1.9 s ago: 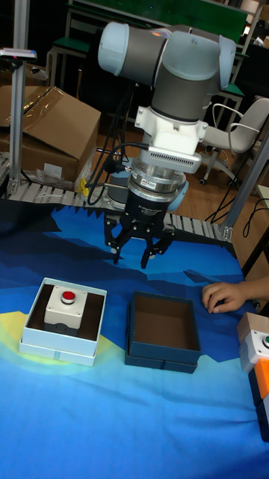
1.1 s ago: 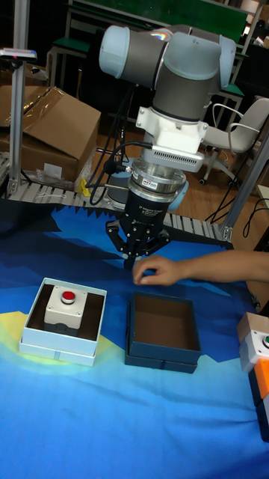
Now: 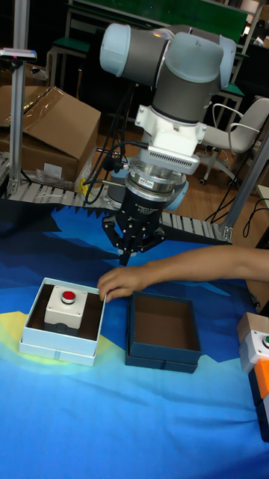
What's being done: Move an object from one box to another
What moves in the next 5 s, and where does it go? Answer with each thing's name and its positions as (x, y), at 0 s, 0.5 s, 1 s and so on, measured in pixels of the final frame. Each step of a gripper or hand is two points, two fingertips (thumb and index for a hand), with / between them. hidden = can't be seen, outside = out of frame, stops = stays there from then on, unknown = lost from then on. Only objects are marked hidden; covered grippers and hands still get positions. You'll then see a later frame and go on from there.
white switch box with red button: (65, 312) (66, 311) (70, 307) (74, 302) (73, 303) (72, 306) (72, 306) (72, 305) (74, 304) stops
light blue open box: (63, 322) (63, 322) (68, 317) (72, 312) (72, 314) (71, 317) (71, 317) (71, 317) (73, 316) stops
black two-finger gripper: (121, 264)/(125, 265) (100, 268)/(113, 270) (80, 281)/(104, 283) (60, 294)/(94, 296) (58, 296)/(94, 297) (58, 297)/(93, 298) (56, 296)/(94, 296) (55, 295)/(94, 295) (56, 299)/(95, 297) stops
human hand: (106, 301)/(102, 300) (106, 301)/(102, 300) (109, 296)/(104, 295) (112, 291)/(107, 290) (111, 292)/(107, 291) (111, 295)/(106, 293) (111, 295)/(106, 293) (111, 294)/(106, 293) (111, 292)/(106, 291) (109, 290)/(104, 289) (108, 289)/(103, 288)

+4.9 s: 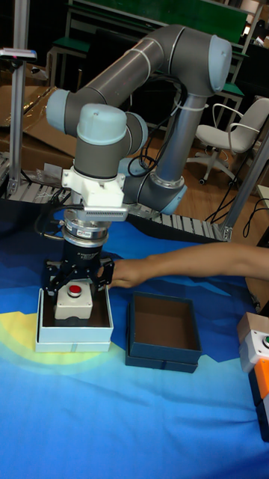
white switch box with red button: (74, 303) (75, 300) (89, 294) (122, 283) (158, 290) (171, 304) (174, 316) (172, 320) (169, 323) stops
black two-finger gripper: (55, 301)/(94, 300) (57, 294)/(96, 295) (71, 286)/(111, 289) (104, 275)/(143, 280) (140, 280)/(179, 286) (154, 295)/(193, 301) (158, 309)/(195, 314) (156, 315)/(193, 316) (154, 319)/(190, 316) (156, 310)/(186, 308) (159, 296)/(179, 295)
human hand: (108, 288)/(103, 287) (109, 292)/(103, 290) (124, 292)/(118, 291) (160, 288)/(156, 288) (179, 296)/(175, 295) (179, 296)/(174, 298) (179, 296)/(173, 299) (179, 296)/(174, 299) (180, 296)/(174, 299) (188, 299)/(182, 299) (200, 302)/(195, 301)

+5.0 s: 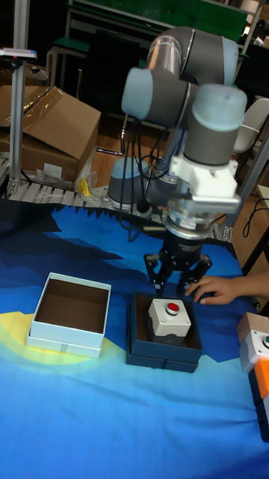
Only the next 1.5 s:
black two-finger gripper: (159, 296)/(179, 295) (135, 276)/(139, 277) (107, 275)/(111, 275) (91, 274)/(95, 274)

